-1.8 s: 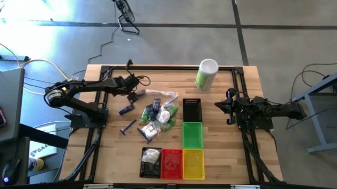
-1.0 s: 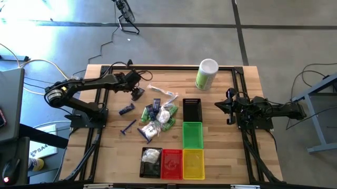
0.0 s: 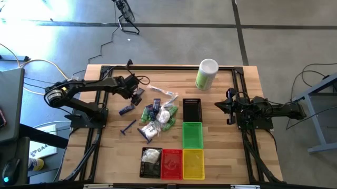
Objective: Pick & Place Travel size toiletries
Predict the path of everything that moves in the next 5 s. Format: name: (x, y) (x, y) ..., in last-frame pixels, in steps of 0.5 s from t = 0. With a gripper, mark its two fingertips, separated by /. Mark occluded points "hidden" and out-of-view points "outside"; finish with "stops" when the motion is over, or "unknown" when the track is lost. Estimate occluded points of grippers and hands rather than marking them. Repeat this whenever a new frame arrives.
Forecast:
robot's left gripper: (131, 95)/(137, 100) (131, 96)/(137, 101) (132, 96)/(137, 100) (133, 96)/(136, 100) (133, 97)/(136, 100) (134, 96)/(137, 98) (137, 92)/(138, 93) (136, 93)/(137, 93) (133, 90)/(137, 93) (133, 90)/(137, 94) (132, 93)/(137, 98)

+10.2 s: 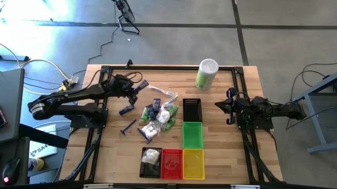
dark blue toiletry tube: (141, 87) (145, 88) (146, 90) (148, 94) (149, 96) (151, 98) (153, 100) (156, 102) (160, 103) stops
robot's left gripper: (135, 89)/(138, 92) (140, 90)/(142, 94) (141, 92)/(143, 96) (144, 94)/(145, 98) (145, 96)/(146, 101) (146, 98)/(147, 103) (149, 100)/(150, 105) (154, 103)/(155, 108) stops
robot's right gripper: (215, 104)/(215, 104) (216, 103)/(216, 103) (211, 99)/(211, 99) (199, 99)/(199, 99) (179, 100)/(179, 100) (168, 102)/(168, 101) (163, 102)/(165, 101) (164, 102)/(166, 101) stops

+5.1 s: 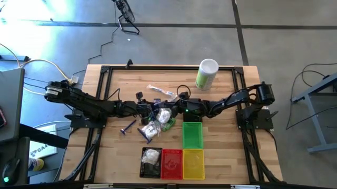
dark blue toiletry tube: (160, 104) (160, 105) (162, 109) (167, 118) (171, 128) (173, 138) (173, 150) (173, 162) stops
robot's right gripper: (166, 104)/(166, 104) (166, 104)/(166, 104) (166, 104)/(166, 104) (169, 105)/(169, 105) (177, 120)/(177, 120) (180, 138)/(180, 138) (179, 148)/(179, 148) (175, 157)/(175, 157) (173, 159)/(173, 159) (173, 157)/(173, 157) (172, 161)/(173, 160)

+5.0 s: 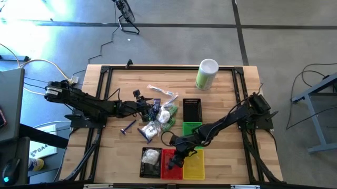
robot's right gripper: (172, 161)/(173, 160) (172, 161)/(173, 158) (173, 160)/(173, 160) (175, 158)/(175, 158) (177, 159)/(177, 159) (175, 157)/(176, 156) (175, 156)/(176, 154) (177, 153)/(177, 151) (184, 129)/(184, 128) (185, 127)/(185, 127) (190, 118)/(190, 118)

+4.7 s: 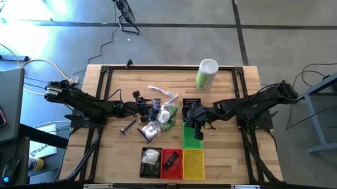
robot's left gripper: (152, 101)/(154, 106) (153, 100)/(154, 106) (152, 102)/(154, 107) (151, 105)/(153, 110) (134, 104)/(137, 109) (121, 108)/(124, 113) (118, 111)/(121, 115) (123, 112)/(126, 115) (123, 113)/(127, 116) (124, 112)/(128, 114) (124, 110)/(128, 112)
robot's right gripper: (186, 125)/(186, 125) (194, 112)/(194, 112) (200, 108)/(201, 108) (201, 99)/(201, 99) (202, 97)/(202, 97) (201, 99)/(201, 99) stops

